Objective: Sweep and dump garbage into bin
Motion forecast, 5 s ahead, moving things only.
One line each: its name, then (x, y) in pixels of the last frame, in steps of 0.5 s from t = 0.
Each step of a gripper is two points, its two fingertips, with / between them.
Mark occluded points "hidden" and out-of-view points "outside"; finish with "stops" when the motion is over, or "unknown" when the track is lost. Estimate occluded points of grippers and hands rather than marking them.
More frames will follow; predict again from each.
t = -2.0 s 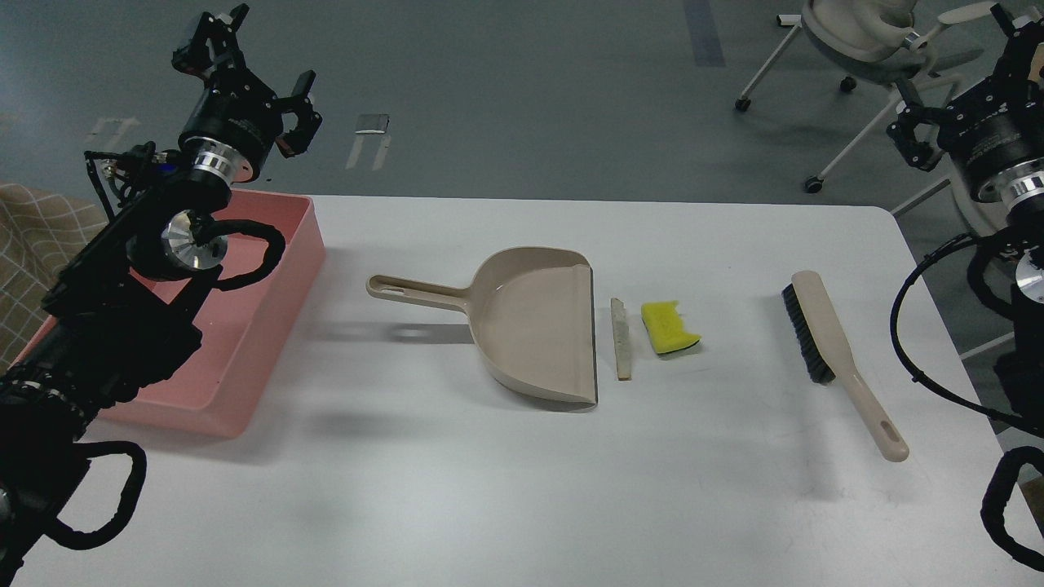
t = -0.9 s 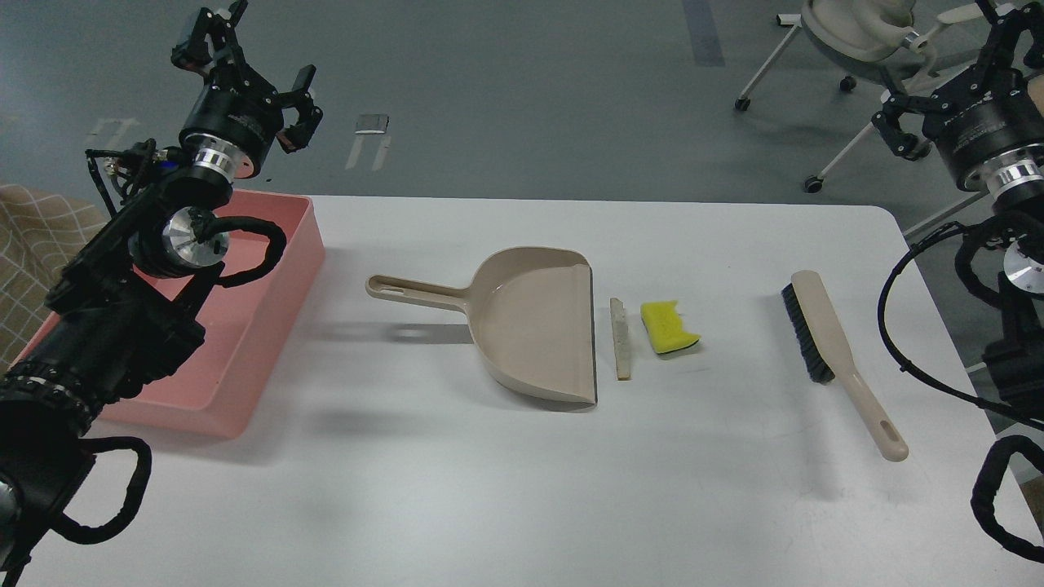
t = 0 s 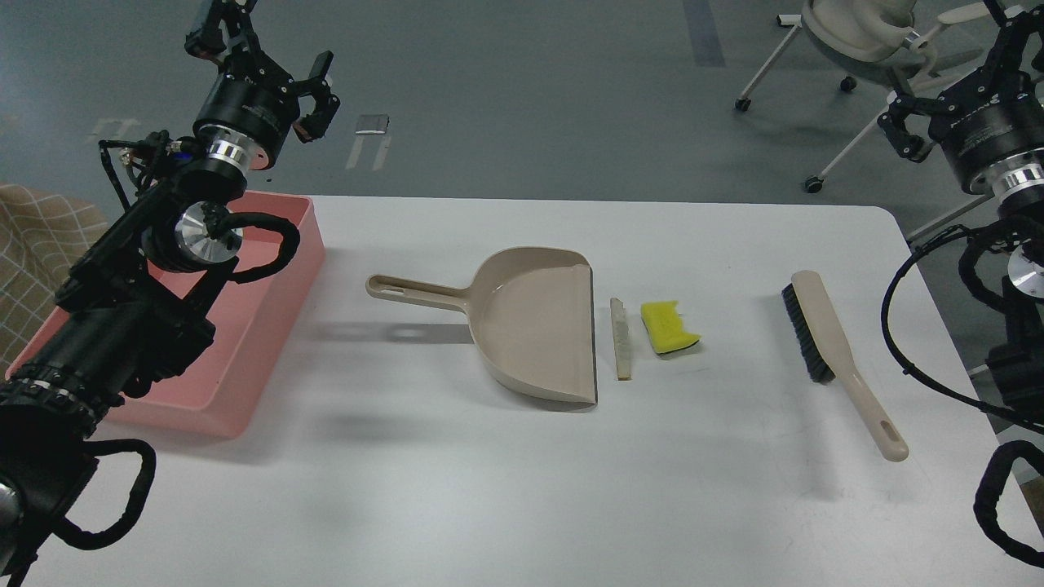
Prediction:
robot's left gripper: outside/(323, 52) (270, 5)/(336, 67) (283, 19)/(338, 86) (394, 140)/(392, 188) (433, 209)/(413, 242) (418, 250)/(409, 291) (426, 285)/(419, 329) (412, 274)/(407, 318) (423, 256)/(417, 300) (427, 262)/(423, 291) (429, 258)/(426, 280)
robot's right gripper: outside/(900, 62) (987, 1)/(896, 66) (988, 18)/(897, 82) (989, 38)/(899, 101) (999, 53)/(909, 114) (1000, 56)/(909, 116) (1004, 54)/(913, 115) (1003, 56)/(912, 117) (997, 63)/(908, 123) (995, 60)/(906, 120) (1001, 53)/(910, 114)

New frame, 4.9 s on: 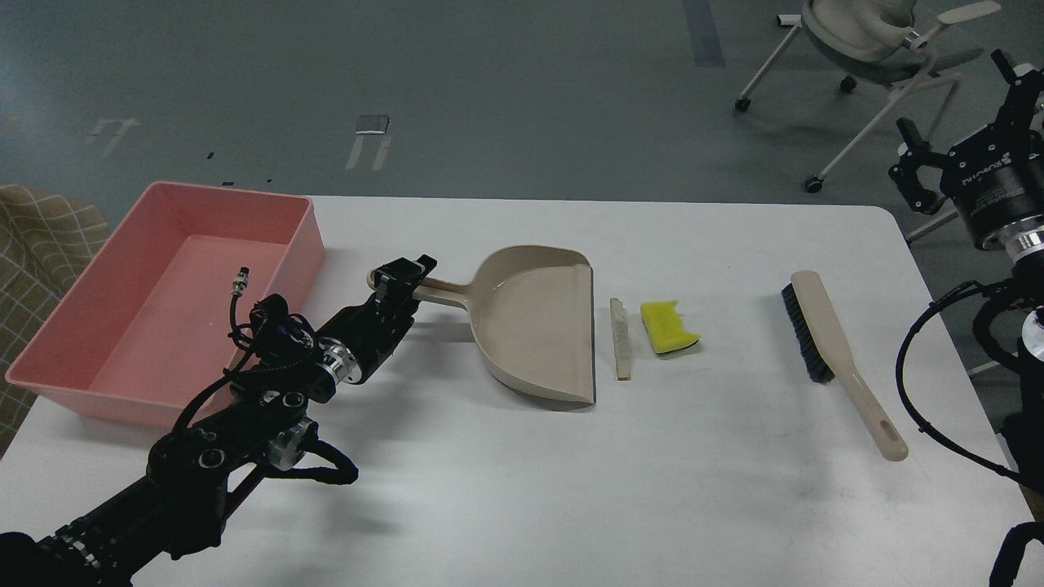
beige dustpan: (519, 318) (520, 313) (528, 300) (524, 291) (524, 288) (528, 304) (540, 321) (540, 321) (539, 320) stops
beige hand brush: (834, 352) (834, 352) (834, 352) (834, 352) (834, 352) (834, 352) (834, 352) (834, 352) (820, 353) (783, 354) (746, 355)
robot's left gripper: (430, 261)/(427, 283) (428, 254)/(426, 269) (431, 252)/(430, 260) (423, 243)/(422, 251) (425, 239)/(424, 246) (432, 253)/(430, 260) (445, 262)/(443, 269) (443, 263)/(441, 269) stops
robot's right gripper: (1001, 53)/(910, 114) (1000, 57)/(910, 118) (995, 60)/(906, 121) (1015, 19)/(946, 97) (957, 163)/(992, 207) (868, 304)/(917, 326) (855, 366)/(910, 379) (839, 375)/(885, 385) (834, 391)/(853, 396) (837, 397)/(837, 397) (772, 398)/(772, 398)

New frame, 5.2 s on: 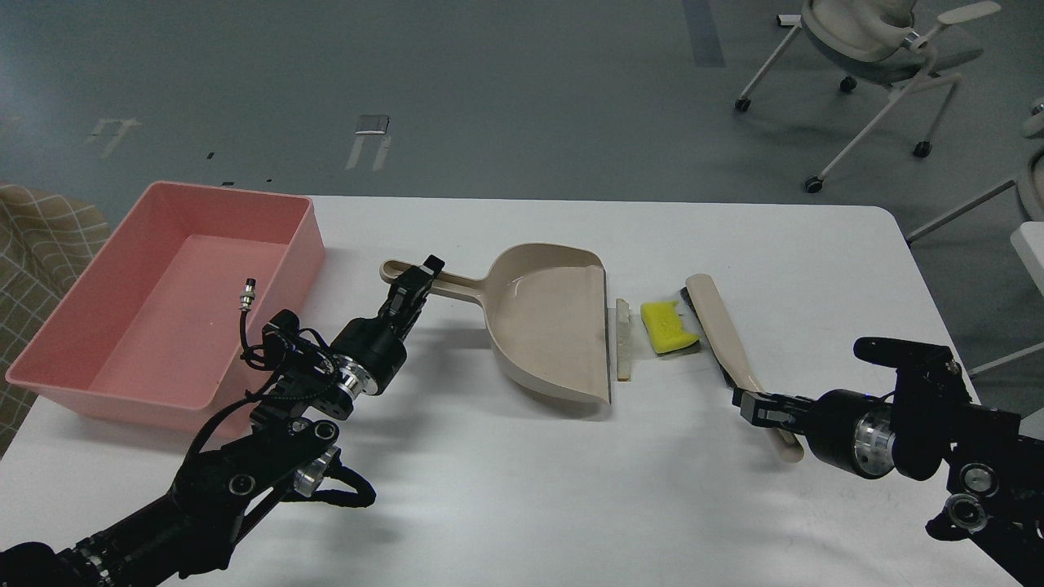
beige dustpan: (532, 315) (534, 321) (535, 323) (535, 323) (534, 322) (531, 314) (526, 305) (519, 302) (509, 295) (471, 276) (392, 240)
beige hand brush: (732, 355) (658, 343) (617, 338) (575, 304) (633, 263) (759, 285) (859, 350) (846, 370) (832, 380) stops
yellow sponge piece: (669, 328) (627, 326) (597, 326) (532, 312) (558, 302) (558, 285) (552, 276) (546, 273) (535, 267) (500, 249) (422, 216)
triangular bread slice: (623, 338) (610, 339) (595, 342) (527, 333) (523, 325) (521, 318) (516, 310) (511, 307) (501, 301) (465, 284) (387, 251)
robot's left gripper: (437, 263)/(434, 270) (439, 271)/(437, 278) (439, 272)/(437, 279) (436, 273)/(434, 280) (436, 272)/(434, 279) (435, 267)/(433, 274) (425, 260)/(424, 268) (416, 257)/(414, 265) (415, 255)/(413, 263) (386, 239)/(385, 248) (337, 184)/(338, 194)
robot's right gripper: (745, 401)/(745, 401) (667, 389)/(667, 389) (624, 385)/(624, 385) (574, 354)/(574, 354) (626, 308)/(626, 308) (775, 325)/(776, 326) (862, 391)/(863, 392) (848, 417)/(874, 425) (844, 390)/(889, 409) (848, 222)/(867, 272) (841, 167)/(790, 231)

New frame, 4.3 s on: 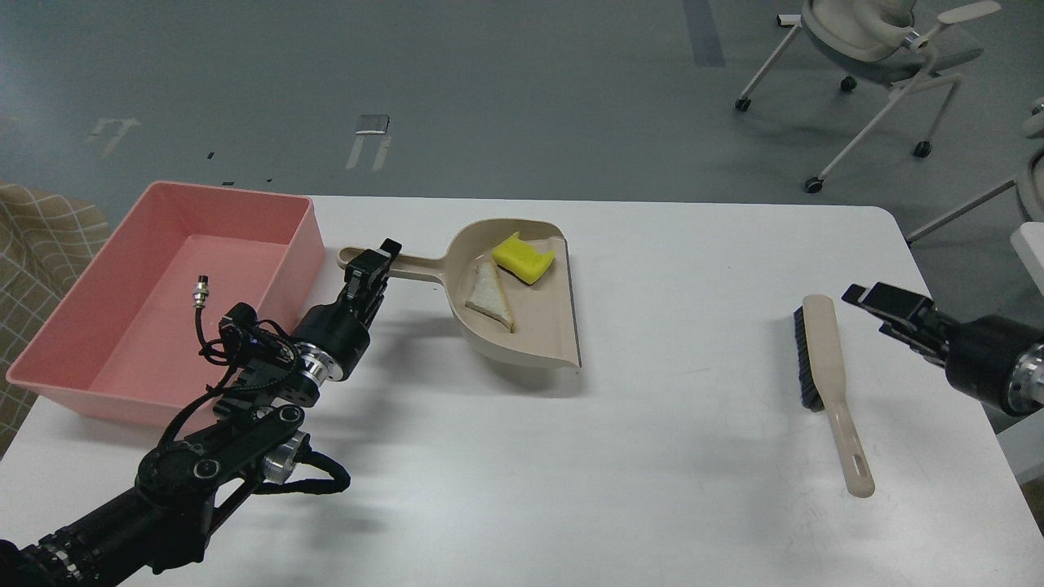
beige dustpan: (496, 287) (416, 251) (336, 216) (258, 188) (161, 218) (107, 249) (104, 215) (117, 159) (245, 102) (437, 173) (529, 255)
yellow sponge piece: (524, 259) (446, 227) (369, 194) (294, 168) (214, 199) (218, 250) (235, 325) (224, 336) (225, 333) (225, 333) hidden
triangular bread slice: (489, 293) (411, 261) (333, 229) (257, 204) (163, 233) (115, 260) (144, 254) (233, 338) (240, 336) (240, 336) hidden
robot's left gripper: (393, 245)/(392, 254) (357, 195)/(359, 206) (239, 143)/(243, 155) (100, 153)/(106, 167) outside outside outside outside (73, 3)/(77, 20) (308, 126)/(312, 141) (445, 228)/(445, 240)
robot's right gripper: (848, 282)/(886, 321) (828, 174)/(792, 238) (858, 180)/(801, 241) (889, 157)/(813, 215) (900, 156)/(822, 212) (915, 144)/(833, 200) (933, 148)/(846, 202) (956, 162)/(866, 214) (983, 157)/(888, 209) (1004, 160)/(905, 212) (997, 167)/(901, 218)

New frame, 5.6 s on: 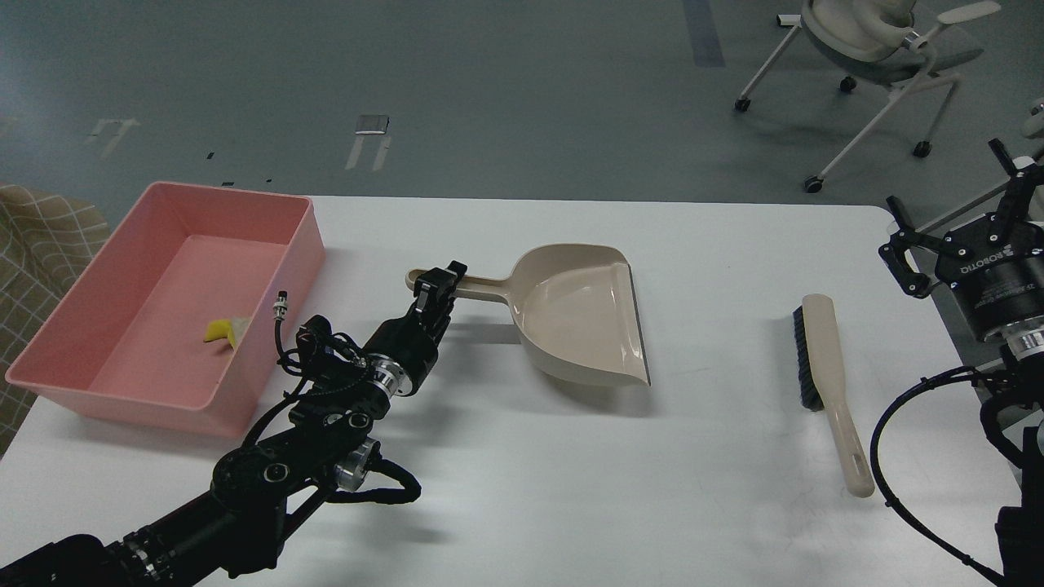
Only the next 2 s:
robot's left gripper: (460, 266)/(459, 279) (458, 266)/(452, 302) (392, 247)/(384, 283) (363, 182)/(359, 222) (222, 38)/(258, 101)

